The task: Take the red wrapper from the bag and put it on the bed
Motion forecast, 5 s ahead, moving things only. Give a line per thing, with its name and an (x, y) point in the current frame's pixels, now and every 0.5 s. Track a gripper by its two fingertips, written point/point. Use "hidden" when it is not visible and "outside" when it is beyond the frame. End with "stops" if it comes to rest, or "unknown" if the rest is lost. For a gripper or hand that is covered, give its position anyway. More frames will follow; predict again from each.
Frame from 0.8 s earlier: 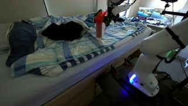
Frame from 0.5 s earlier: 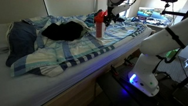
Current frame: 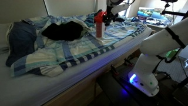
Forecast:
red plastic wrapper: (101, 17) (101, 18) (101, 18) (101, 18) (101, 19) (101, 18) (102, 16) (102, 12) (103, 4) (111, 2) (118, 10)
gripper: (113, 22)/(106, 25) (106, 18)/(99, 21) (104, 13)/(97, 17) (105, 17)/(99, 20) (105, 19)/(100, 22) (102, 18)/(101, 19) (102, 13)/(102, 13) (104, 4)/(104, 4) outside outside outside

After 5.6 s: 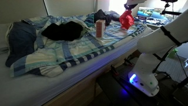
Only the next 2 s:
red plastic wrapper: (127, 20) (125, 26) (123, 27) (123, 26) (122, 29)
gripper: (129, 12)/(129, 12) (128, 22)/(128, 22) (126, 24)/(124, 24) (126, 17)/(120, 17) (125, 13)/(117, 13)

